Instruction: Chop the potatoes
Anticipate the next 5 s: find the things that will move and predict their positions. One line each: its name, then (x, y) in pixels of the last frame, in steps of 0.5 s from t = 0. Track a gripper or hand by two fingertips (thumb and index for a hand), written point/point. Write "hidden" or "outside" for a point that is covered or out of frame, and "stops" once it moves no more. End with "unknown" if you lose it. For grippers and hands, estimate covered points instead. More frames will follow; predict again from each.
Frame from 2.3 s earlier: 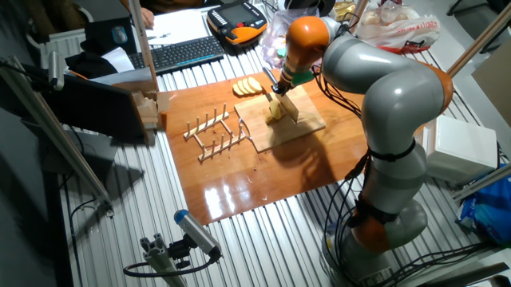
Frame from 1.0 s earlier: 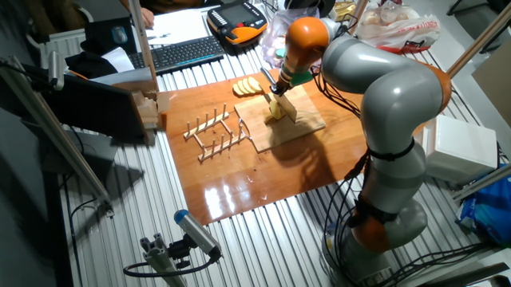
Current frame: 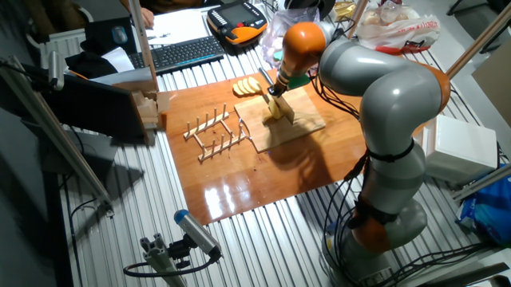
potato slice: (274, 110) (273, 110) (273, 110) (273, 110) (273, 110) (273, 111) (273, 111) (273, 112) (272, 112) (267, 114) (259, 118)
gripper: (275, 96)/(276, 96) (274, 98)/(274, 97) (273, 99)/(274, 98) (273, 100)/(274, 100) (273, 102)/(274, 102) (273, 103)/(274, 103) (273, 106)/(273, 106) (273, 107)/(273, 107) (272, 108)/(273, 108) (271, 110)/(271, 110) (268, 103)/(269, 103)

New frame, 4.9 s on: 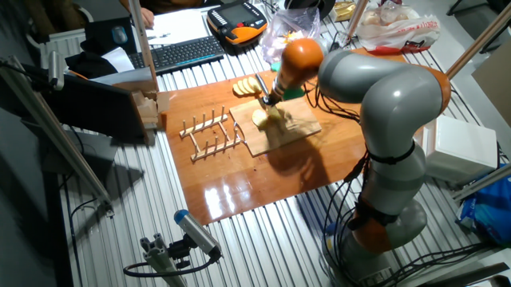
kitchen knife with steel handle: (270, 104) (269, 102) (268, 104) (267, 104) (268, 107) (260, 101) (249, 100) (241, 103) (233, 106) (232, 110) (232, 112)
gripper: (269, 105)/(269, 105) (266, 102)/(266, 102) (265, 105)/(265, 105) (265, 105)/(265, 105) (265, 105)/(265, 105) (258, 99)/(258, 99) (246, 98)/(246, 98) (234, 102)/(234, 102) (231, 104)/(232, 104) (230, 109)/(230, 109) (229, 111)/(230, 111)

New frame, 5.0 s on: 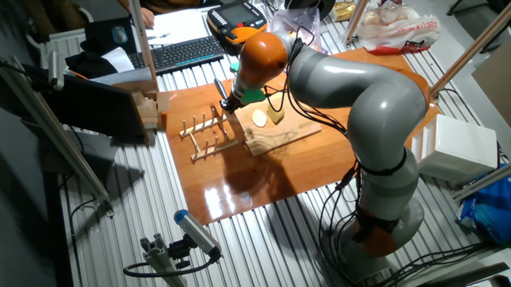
kitchen knife with steel handle: (232, 112) (232, 112) (232, 113) (230, 113) (226, 112) (222, 114) (221, 118) stops
human hand: (152, 19)/(151, 27) (152, 19)/(151, 27) (152, 19)/(151, 27) (152, 19)/(151, 27) (152, 19)/(151, 27) (152, 19)/(151, 27) (152, 19)/(151, 27) (152, 19)/(151, 27) (152, 19)/(151, 27) (152, 19)/(151, 27) (164, 20)/(163, 30)
gripper: (229, 111)/(230, 111) (229, 111)/(230, 111) (229, 112)/(230, 111) (230, 112)/(230, 111) (223, 110)/(224, 110) (220, 111)/(220, 111) (218, 116)/(218, 116) (220, 117)/(221, 117) (217, 118)/(223, 116) (227, 112)/(231, 111) (241, 99)/(241, 99)

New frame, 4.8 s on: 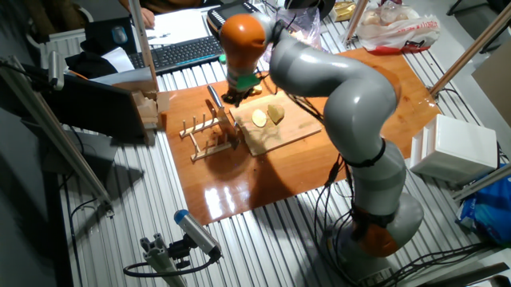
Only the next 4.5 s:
human hand: (152, 19)/(151, 27) (182, 22)/(182, 34) (204, 36)/(205, 45) (189, 43)/(186, 54) (208, 37)/(211, 48) (187, 16)/(188, 25) (171, 17)/(170, 25) (164, 18)/(163, 26) stops
gripper: (236, 104)/(237, 103) (250, 94)/(250, 94) stops

